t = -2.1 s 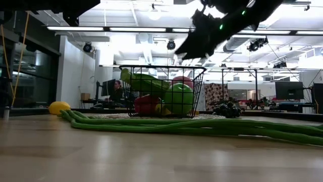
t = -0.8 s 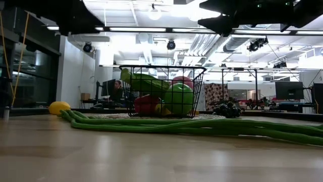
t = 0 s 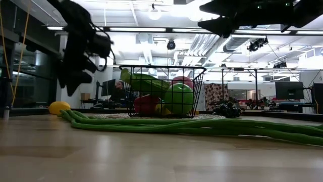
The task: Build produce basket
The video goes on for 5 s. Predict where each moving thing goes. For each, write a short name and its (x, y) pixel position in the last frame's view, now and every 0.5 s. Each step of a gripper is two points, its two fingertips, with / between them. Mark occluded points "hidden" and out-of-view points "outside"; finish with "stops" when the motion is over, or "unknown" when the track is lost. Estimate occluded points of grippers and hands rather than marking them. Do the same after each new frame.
yellow lemon: (60, 108) (60, 108) (60, 108) (60, 108) (59, 107) (78, 91) (113, 53) (135, 30) (144, 66) (141, 83) (143, 89)
robot's left gripper: (62, 87)/(68, 95) (58, 101)/(62, 111) (59, 100)/(60, 113) (62, 101)/(64, 111) (63, 104)/(63, 107) (70, 92)/(70, 92) (120, 45)/(121, 45) (128, 28)/(128, 27) (140, 63)/(140, 63) (137, 72)/(140, 73) (141, 53)/(148, 50)

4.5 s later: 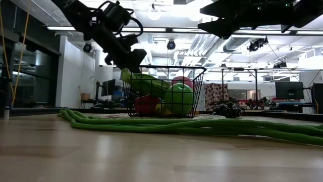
yellow lemon: (141, 83) (142, 88) (144, 93) (144, 97) stops
bunch of long green beans: (194, 127) (194, 127) (194, 127) (194, 127) (194, 127) (194, 127) (194, 127) (194, 127) (194, 127) (189, 127) (182, 125)
robot's left gripper: (137, 72)/(139, 72) (140, 57)/(147, 55) (126, 18)/(124, 5) (114, 15)/(111, 2) (96, 60)/(91, 54) (81, 100)/(72, 101) (78, 106)/(63, 109) (76, 116)/(60, 120) (73, 120)/(64, 122) (73, 103)/(72, 103) (81, 61)/(80, 61)
robot's right gripper: (200, 11)/(198, 26) (200, 11)/(198, 26) (200, 11)/(198, 26) (200, 11)/(198, 26) (200, 11)/(198, 26) (200, 11)/(198, 26) (200, 11)/(198, 26) (200, 12)/(198, 26) (200, 12)/(198, 26) (200, 12)/(198, 27) outside/(198, 20)

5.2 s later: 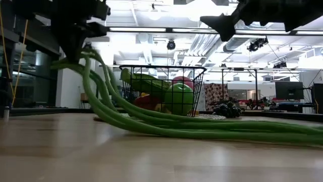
bunch of long green beans: (179, 124) (178, 124) (177, 124) (176, 124) (174, 123) (178, 104) (183, 80) (176, 62) (165, 36) (159, 29) (160, 46)
robot's left gripper: (76, 63)/(76, 63) (71, 66)/(70, 66) (71, 66)/(71, 66) (71, 66)/(70, 66) (64, 66)/(64, 66) (64, 66)/(63, 66) (78, 45)/(77, 45) (107, 27)/(107, 27) (147, 23)/(147, 23) (161, 55)/(161, 55) (154, 65)/(154, 65)
robot's right gripper: outside/(201, 18) (214, 27)/(197, 61) (234, 109)/(220, 112) (231, 146)/(221, 133) (286, 165)/(263, 148) (289, 160)/(279, 154) (287, 108)/(286, 108) (247, 57)/(246, 57) (208, 13)/(208, 13) (189, 26)/(189, 26) (189, 46)/(189, 46)

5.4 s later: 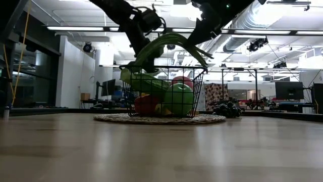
bunch of long green beans: (160, 50) (157, 60) (159, 61) (165, 65) (169, 69) (171, 70) (173, 70) (174, 71) stops
robot's left gripper: (152, 73)/(152, 73) (154, 76)/(154, 77) (155, 75)/(153, 77) (155, 75)/(153, 77) (153, 74)/(151, 77) (150, 71)/(145, 78) (149, 71)/(141, 79) (145, 64)/(137, 71) (147, 44)/(145, 44) (146, 25)/(143, 15) outside
robot's right gripper: (185, 46)/(185, 46) (172, 62)/(172, 62) (174, 65)/(175, 64) (180, 60)/(181, 56) (192, 58)/(191, 53) (194, 55)/(193, 51) (195, 55)/(193, 50) (195, 55)/(193, 50) (204, 39)/(203, 38) (215, 23)/(213, 27) (200, 3)/(200, 13)

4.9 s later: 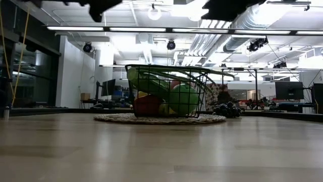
robot's left gripper: (124, 1)/outside (111, 4)/outside stops
robot's right gripper: (203, 10)/(202, 18) (200, 2)/(199, 15) (222, 16)/(220, 33) outside outside outside outside outside outside outside outside

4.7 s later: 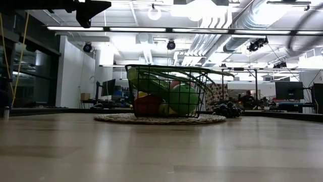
dark avocado: hidden hidden hidden hidden hidden hidden hidden hidden hidden (171, 30) (162, 29)
robot's right gripper: outside outside outside outside outside outside outside outside outside (162, 24)/(163, 36) (153, 22)/(155, 29)

